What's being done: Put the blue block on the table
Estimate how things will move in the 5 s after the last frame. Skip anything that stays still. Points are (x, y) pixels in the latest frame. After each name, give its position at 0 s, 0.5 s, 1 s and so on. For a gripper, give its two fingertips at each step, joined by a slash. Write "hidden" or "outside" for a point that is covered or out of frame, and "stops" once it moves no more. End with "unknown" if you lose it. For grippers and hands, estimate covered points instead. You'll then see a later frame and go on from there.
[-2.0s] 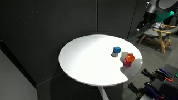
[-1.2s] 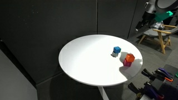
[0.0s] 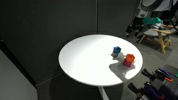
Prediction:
gripper: (135, 37)/(128, 38) (129, 39)/(121, 39) (127, 41)/(118, 42) (126, 43)/(117, 44) (125, 45)/(117, 46) (124, 47)/(116, 48) (122, 47)/(115, 48) (122, 47)/(114, 48) stops

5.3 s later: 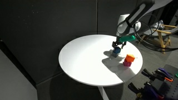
blue block: (117, 50) (117, 50) (116, 48) (115, 45) (112, 47) (109, 51) (108, 54) (106, 56) stops
gripper: (122, 49)/(115, 50) (120, 50)/(116, 51) (118, 48)/(114, 49) (117, 45)/(113, 46) (113, 46)/(110, 48) (111, 50)/(108, 52) (110, 53)/(107, 55) (110, 53)/(105, 55) (111, 51)/(104, 54) (114, 47)/(107, 50) (120, 43)/(112, 45)

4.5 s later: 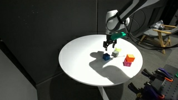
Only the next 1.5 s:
gripper: (113, 48)/(107, 50) (120, 43)/(112, 46) (126, 43)/(118, 45) (126, 43)/(119, 45)

